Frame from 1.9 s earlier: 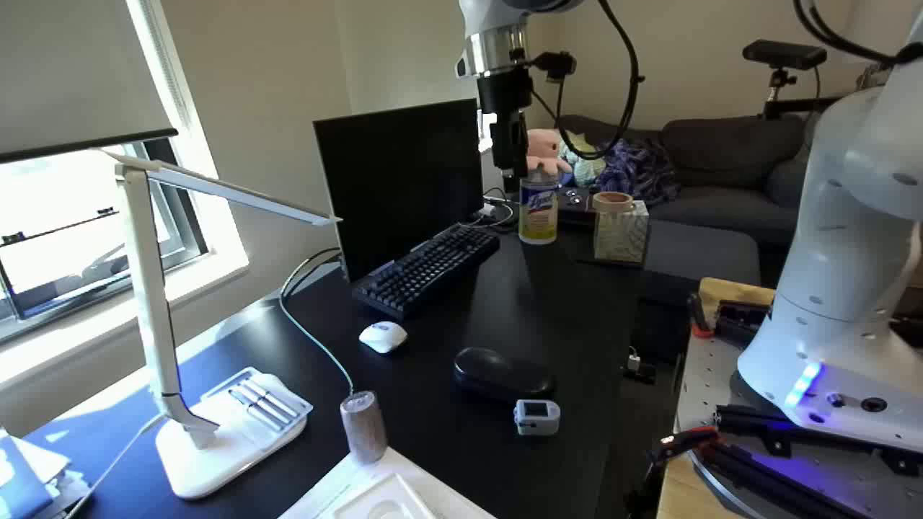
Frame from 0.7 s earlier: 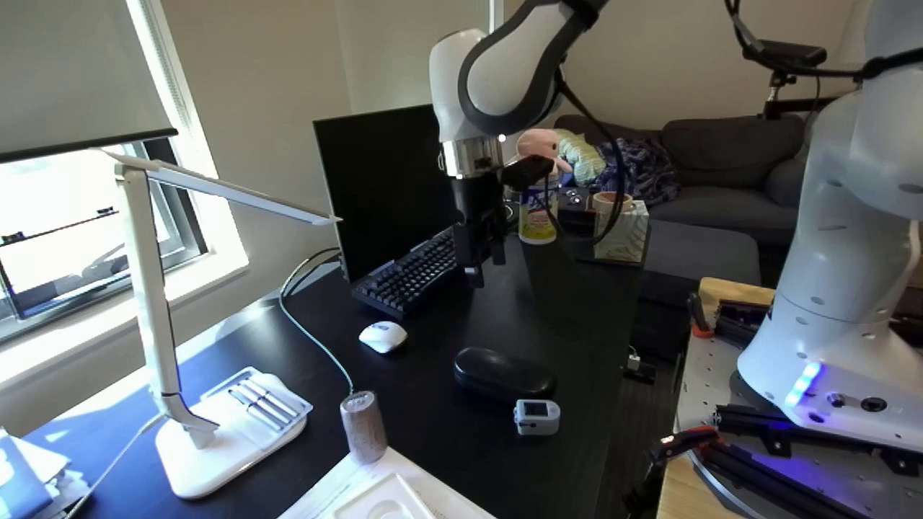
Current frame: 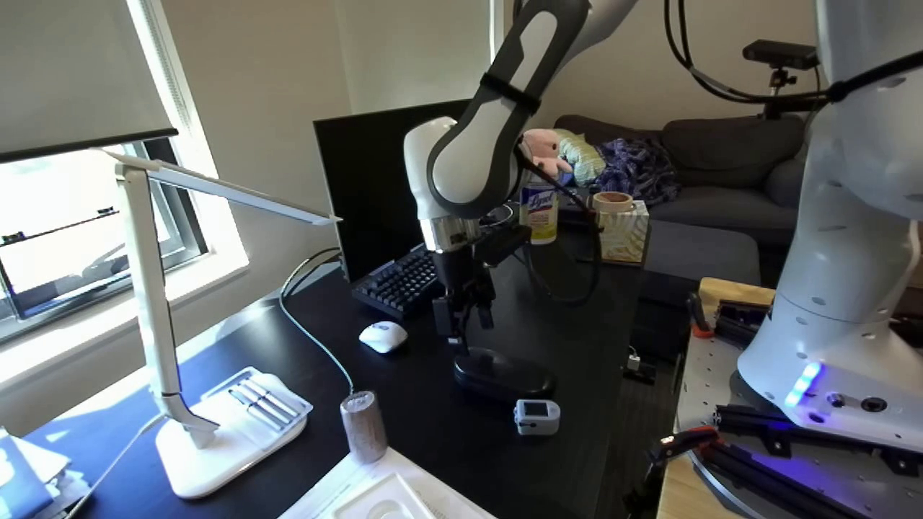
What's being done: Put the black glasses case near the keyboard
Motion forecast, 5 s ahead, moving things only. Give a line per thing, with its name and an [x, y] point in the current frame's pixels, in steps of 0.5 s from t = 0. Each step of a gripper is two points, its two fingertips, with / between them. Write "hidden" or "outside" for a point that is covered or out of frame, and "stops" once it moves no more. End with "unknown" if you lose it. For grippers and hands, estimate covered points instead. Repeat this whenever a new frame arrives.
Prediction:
black glasses case: [503, 375] [503, 375] [503, 375] [503, 375] [503, 374] [510, 350] [531, 279] [551, 208] [554, 182] [538, 208] [534, 225]
gripper: [488, 328]/[464, 354] [492, 351]/[467, 377] [496, 350]/[470, 376] [504, 353]/[477, 379] [510, 367]/[489, 389] [503, 349]/[482, 368] [524, 265]/[501, 275] [569, 180]/[553, 188] [551, 185]/[536, 187] [540, 207]/[517, 205] [541, 222]/[515, 220]

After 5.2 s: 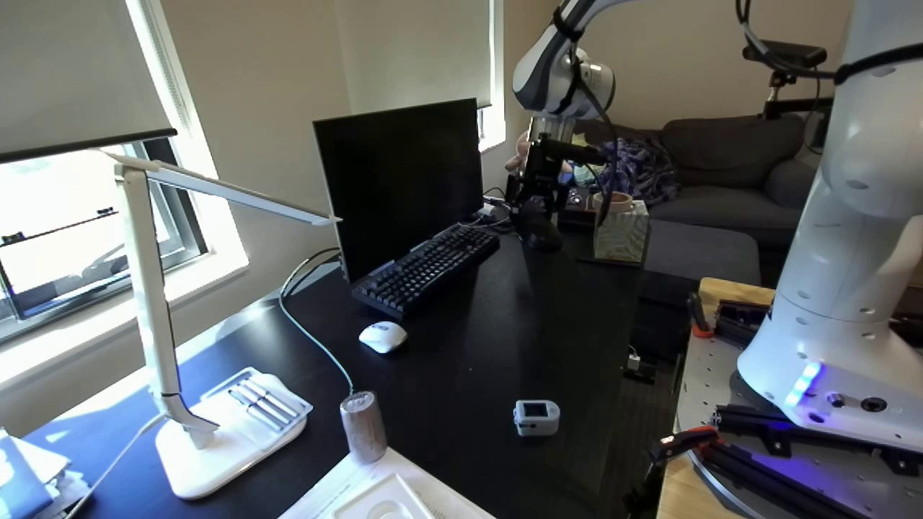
black glasses case: [535, 228] [544, 239] [542, 240] [526, 240] [509, 248] [502, 252] stops
gripper: [544, 229]/[517, 226] [558, 241]/[531, 238] [557, 245]/[529, 241] [541, 245]/[516, 239] [523, 252]/[500, 246] [510, 263]/[489, 254] [509, 268]/[488, 257] [514, 266]/[490, 251] [516, 249]/[491, 232] [532, 243]/[500, 227] [550, 260]/[507, 252]

